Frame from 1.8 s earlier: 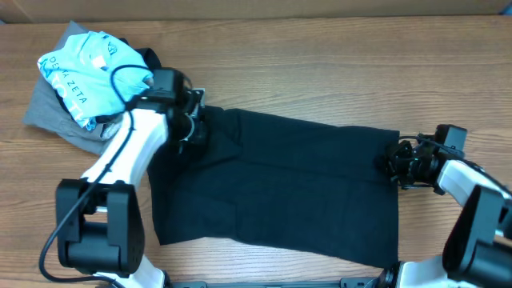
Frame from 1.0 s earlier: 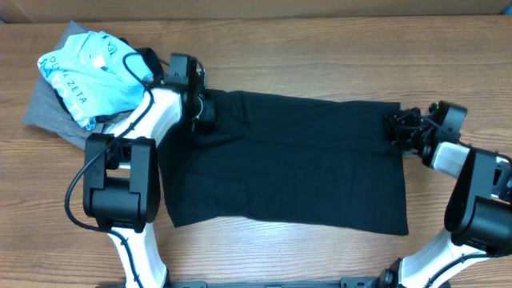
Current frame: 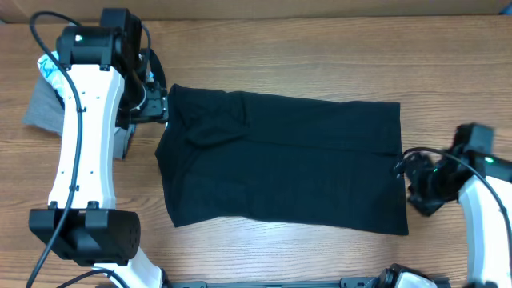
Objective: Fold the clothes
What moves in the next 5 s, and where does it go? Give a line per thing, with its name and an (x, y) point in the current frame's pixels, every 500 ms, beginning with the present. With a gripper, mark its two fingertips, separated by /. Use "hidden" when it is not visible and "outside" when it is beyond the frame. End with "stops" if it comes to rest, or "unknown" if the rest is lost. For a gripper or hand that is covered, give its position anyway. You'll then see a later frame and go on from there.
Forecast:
black t-shirt: (282, 159) (281, 159) (280, 158) (280, 158) (280, 158) (280, 157) (281, 156) (281, 156) (281, 156) (278, 153) (275, 143)
robot's left gripper: (128, 126)/(162, 121) (127, 155)/(162, 151) (134, 189)/(168, 178) (164, 224)/(196, 209) (175, 221)/(179, 219) (173, 213)/(173, 213) (170, 215)/(198, 204) (178, 233)/(190, 226) (183, 223)/(183, 223) (173, 217)/(173, 217) (169, 170)/(169, 170)
robot's right gripper: (391, 171)/(409, 196) (372, 220)/(383, 236) (376, 223)/(376, 224) (376, 223)/(376, 223) (376, 222)/(376, 223) (379, 219)/(379, 219) (381, 217)/(381, 217) (381, 217)/(381, 217) (381, 217)/(381, 217) (381, 218)/(381, 218) (382, 181)/(382, 181)

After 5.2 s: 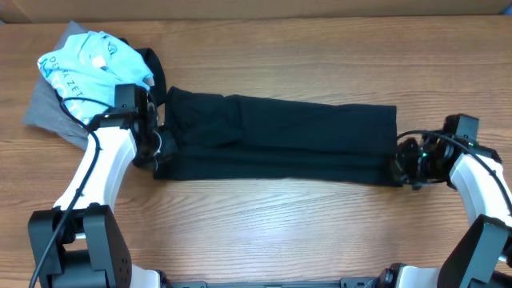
black t-shirt: (274, 138) (273, 131) (272, 129) (274, 129) (274, 129) (298, 131) stops
robot's left gripper: (169, 152)/(169, 152) (172, 115)/(172, 115) (178, 114)/(186, 110) (161, 127)/(185, 116) (166, 147)/(194, 136) (166, 154)/(193, 145) (166, 154)/(193, 145) (165, 154)/(193, 144) (166, 143)/(199, 133) (190, 142)/(221, 135) (203, 131)/(232, 125)
robot's right gripper: (382, 162)/(382, 162) (385, 117)/(385, 117) (381, 114)/(387, 125) (397, 130)/(412, 151) (379, 131)/(390, 143) (418, 125)/(418, 125) (385, 110)/(385, 110) (321, 133)/(322, 133) (322, 134)/(344, 134) (325, 135)/(347, 137) (320, 136)/(343, 138)

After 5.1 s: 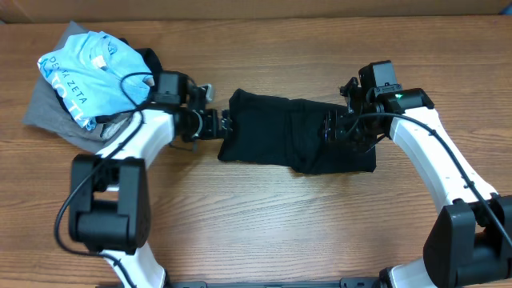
black t-shirt: (298, 134) (298, 134) (282, 142) (253, 137) (296, 160) (285, 155) (274, 151) (269, 151) (270, 151) (282, 154) (294, 159)
robot's left gripper: (211, 132)/(239, 128) (235, 135)/(253, 133) (227, 150)/(227, 150) (220, 116)/(220, 116) (283, 149)/(285, 149) (254, 140)/(254, 140) (215, 134)/(215, 134) (216, 134)/(216, 134) (216, 135)/(216, 135) (239, 131)/(239, 131) (296, 152)/(297, 153)
robot's right gripper: (320, 135)/(343, 138) (320, 136)/(343, 139) (321, 137)/(342, 140) (321, 136)/(342, 138) (325, 138)/(347, 143) (326, 154)/(348, 160) (322, 155)/(343, 160) (317, 159)/(338, 162) (320, 166)/(339, 168) (326, 166)/(339, 170) (327, 170)/(339, 174)

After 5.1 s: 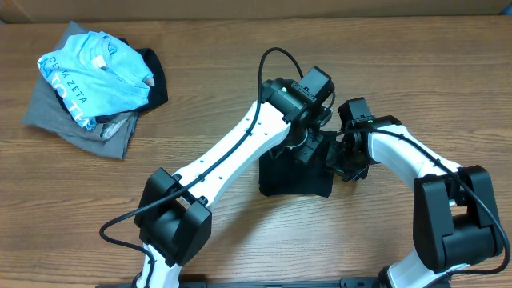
black t-shirt: (296, 159) (295, 157) (294, 155) (293, 154) (297, 155) (325, 166) stops
robot's left gripper: (299, 152)/(300, 153) (304, 162)/(309, 164) (297, 170)/(307, 175) (241, 105)/(268, 113) (224, 99)/(252, 105) (228, 103)/(255, 109) (250, 110)/(276, 120) (257, 111)/(269, 115) (256, 135)/(271, 139) (296, 140)/(296, 140) (313, 158)/(315, 159)
robot's right gripper: (327, 170)/(339, 174) (336, 175)/(357, 185) (345, 146)/(369, 159) (297, 150)/(323, 153) (316, 170)/(316, 170) (351, 173)/(353, 173) (362, 180)/(372, 184) (332, 156)/(336, 157) (372, 165)/(372, 165) (357, 162)/(357, 162) (335, 165)/(338, 166)

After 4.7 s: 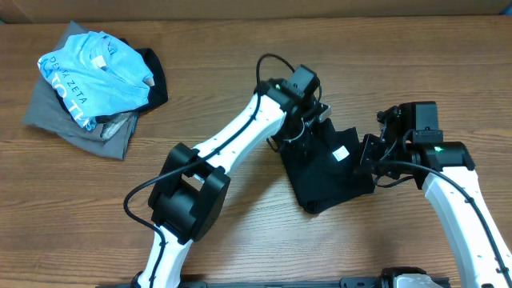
black t-shirt: (325, 166) (325, 169) (325, 170) (328, 170) (318, 159) (262, 105) (101, 58) (88, 66) stops
robot's left gripper: (309, 151)/(309, 151) (304, 162)/(315, 165) (257, 155)/(286, 153) (290, 176)/(315, 167) (303, 174)/(305, 174) (246, 103)/(248, 103) (76, 67)/(83, 63) (48, 109)/(78, 85) (14, 73)/(66, 55) (15, 164)/(105, 171) (12, 213)/(109, 219)
robot's right gripper: (351, 157)/(353, 158) (335, 182)/(335, 182) (334, 182)/(334, 182) (334, 182)/(334, 182) (336, 185)/(336, 185) (353, 138)/(357, 140) (354, 142)/(359, 144) (354, 145)/(359, 146) (358, 113)/(372, 116) (354, 122)/(394, 109) (352, 126)/(390, 112)

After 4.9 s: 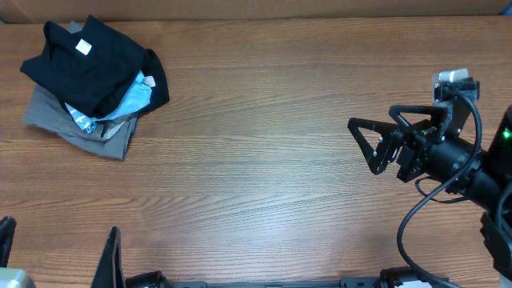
robot's left gripper: (11, 214)/(109, 220) (12, 213)/(109, 219) (12, 213)/(109, 219) (12, 213)/(109, 219) (12, 213)/(109, 219) (12, 213)/(109, 219) (12, 213)/(109, 219) outside/(69, 213) (45, 127)/(121, 135) (94, 155)/(153, 160) (127, 166)/(175, 172)
robot's right gripper: (352, 127)/(390, 112) (351, 134)/(390, 123) (361, 131)/(411, 99) (351, 176)/(398, 150) (342, 181)/(384, 156) (335, 183)/(373, 161) stops

